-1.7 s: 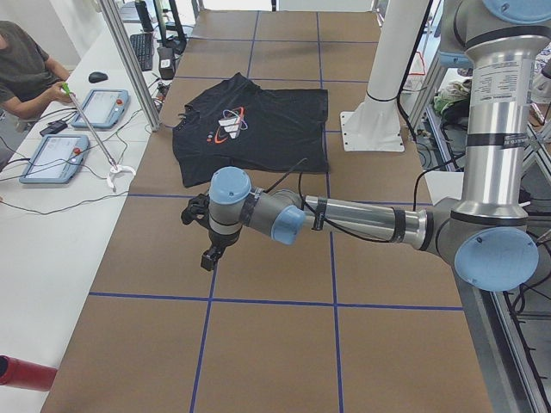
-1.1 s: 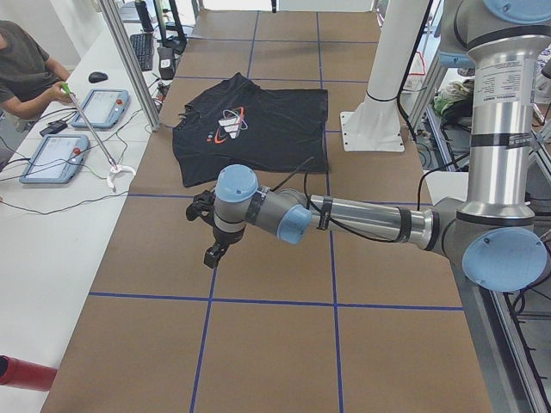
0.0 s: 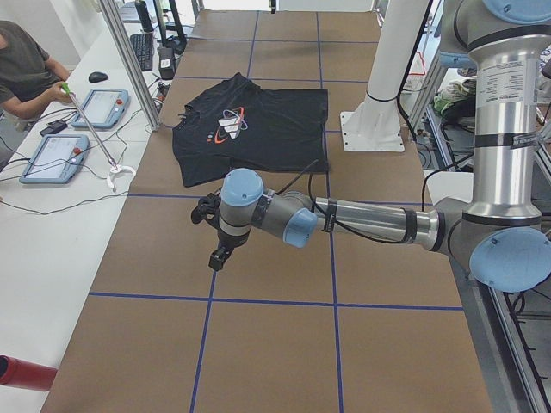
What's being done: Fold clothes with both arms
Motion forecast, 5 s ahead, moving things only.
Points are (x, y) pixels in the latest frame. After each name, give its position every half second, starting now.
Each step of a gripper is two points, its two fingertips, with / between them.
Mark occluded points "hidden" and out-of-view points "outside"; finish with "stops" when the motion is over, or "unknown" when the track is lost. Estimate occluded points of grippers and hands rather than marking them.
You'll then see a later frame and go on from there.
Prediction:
robot's left gripper: (220, 266)/(238, 243) (221, 261)/(239, 238) (223, 255)/(242, 233) (224, 253)/(243, 231) (225, 253)/(244, 231) (225, 253)/(244, 231) (225, 253)/(244, 231) (224, 253)/(244, 231) (224, 252)/(243, 230) (224, 251)/(243, 229) (221, 237)/(238, 214)
robot's right gripper: (274, 15)/(272, 9) (260, 30)/(261, 25) (240, 50)/(246, 46) (241, 68)/(246, 63) (239, 75)/(243, 70) (239, 76)/(241, 73) (239, 74)/(239, 74) (230, 66)/(231, 66) (222, 83)/(222, 83) (222, 98)/(222, 98) (223, 103)/(225, 102)

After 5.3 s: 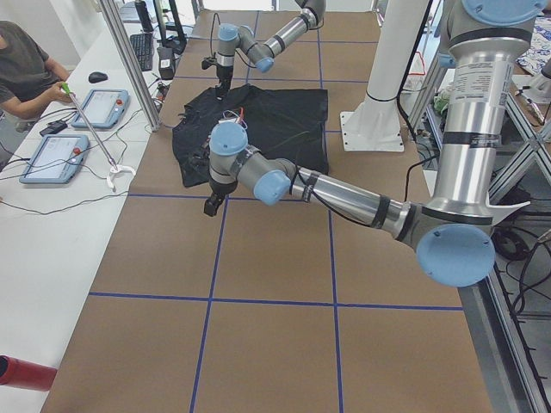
robot's left gripper: (213, 211)/(228, 189) (202, 173)/(215, 154) (185, 181)/(199, 165) (175, 187)/(188, 175) (182, 187)/(190, 179) (184, 188)/(192, 180) (186, 188)/(192, 182) (187, 177)/(187, 177) (192, 153)/(192, 153) (211, 128)/(211, 128) (210, 128)/(210, 128)
robot's right gripper: (222, 104)/(226, 100) (230, 97)/(236, 91) (241, 88)/(246, 83) (246, 85)/(251, 80) (248, 85)/(252, 81) (248, 85)/(252, 80) (250, 84)/(254, 79) (254, 80)/(258, 76) stops

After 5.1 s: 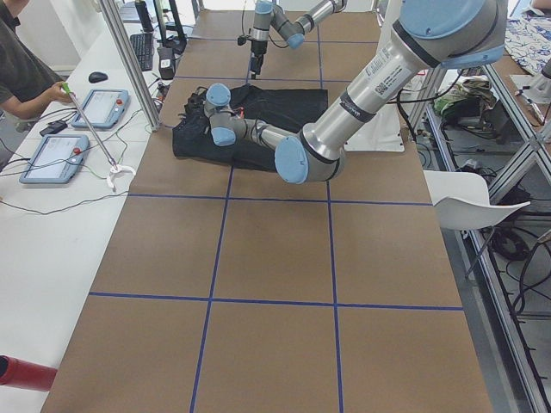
robot's left gripper: (209, 128)/(210, 127) (212, 125)/(218, 109) (228, 129)/(235, 109) (233, 129)/(240, 109) (234, 127)/(241, 107) (234, 127)/(241, 107) (234, 128)/(241, 108) (237, 131)/(243, 111) (266, 146)/(267, 124) (302, 157)/(295, 137) (326, 165)/(318, 148)
robot's right gripper: (255, 80)/(259, 75) (256, 80)/(262, 76) (276, 82)/(285, 80) (297, 86)/(308, 84) (315, 90)/(325, 87) (322, 92)/(330, 89) (325, 93)/(329, 91) (329, 91)/(329, 91) (334, 84)/(334, 83) stops

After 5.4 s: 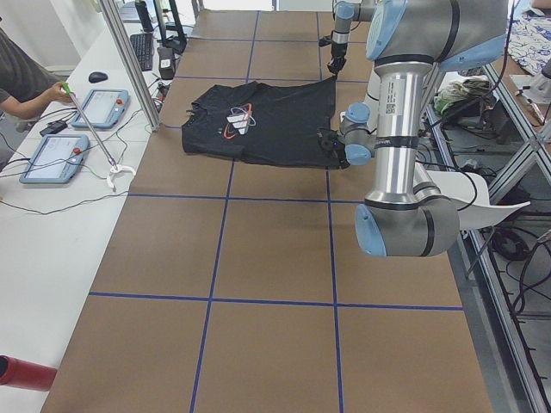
black printed T-shirt: (262, 123) (262, 123) (262, 123) (263, 122) (265, 119) (266, 117) (266, 115) (263, 115) (259, 116) (255, 117) (251, 117)
robot's left gripper: (338, 167)/(330, 153) (341, 168)/(334, 157) (339, 166)/(336, 162) (338, 157)/(338, 157) (341, 143)/(341, 143) (345, 122)/(345, 122) (343, 103)/(343, 103) (324, 101)/(324, 101) (304, 113)/(304, 113) (280, 120)/(280, 120) (251, 129)/(251, 129)
robot's right gripper: (335, 80)/(335, 80) (335, 80)/(336, 80) (335, 80)/(335, 80) (335, 79)/(335, 79) (337, 72)/(337, 71) (339, 60)/(339, 60) (337, 49)/(337, 49) (321, 51)/(321, 50) (296, 46)/(296, 46) (273, 45)/(274, 45) (252, 55)/(252, 55)

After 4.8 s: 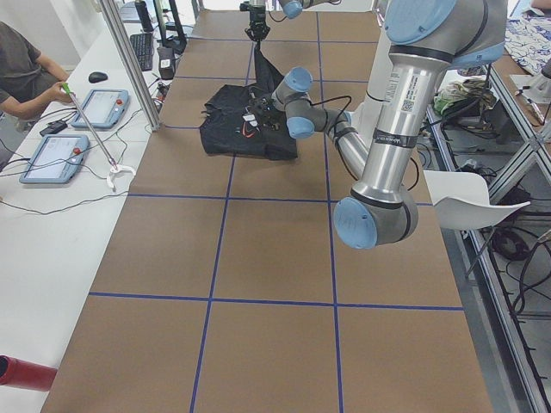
robot's left gripper: (261, 125)/(261, 125) (231, 140)/(231, 140) (206, 153)/(204, 145) (205, 150)/(201, 129) (210, 147)/(205, 126) stops
robot's right gripper: (258, 51)/(258, 51) (243, 66)/(243, 66) (231, 76)/(234, 75) (225, 73)/(237, 69) (246, 68)/(261, 66) (271, 78)/(284, 75) (278, 84)/(288, 81) (279, 85)/(288, 82) (280, 85)/(284, 83) (280, 82)/(281, 82) (286, 71)/(286, 71)

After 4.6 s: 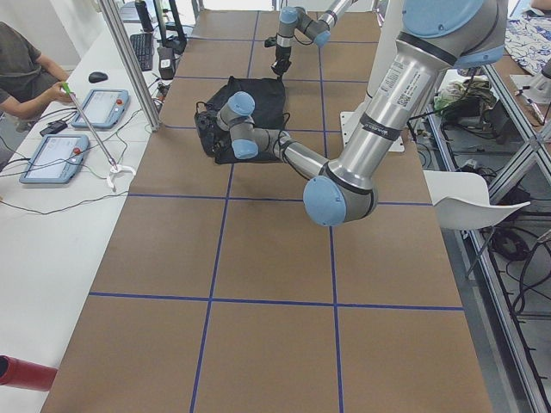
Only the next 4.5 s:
black printed T-shirt: (246, 120) (257, 115) (267, 113) (273, 113) (280, 114) stops
robot's left gripper: (212, 149)/(207, 129) (212, 147)/(208, 127) (224, 139)/(219, 117) (245, 131)/(241, 109) (273, 142)/(268, 123) (278, 156)/(274, 140) (279, 159)/(275, 145) (281, 161)/(277, 148) (281, 158)/(278, 152) (267, 147)/(267, 147)
robot's right gripper: (280, 81)/(280, 81) (288, 70)/(288, 70) (319, 74)/(319, 73) (347, 80)/(349, 79) (330, 71)/(342, 64) (298, 71)/(313, 66) (289, 70)/(304, 66) stops

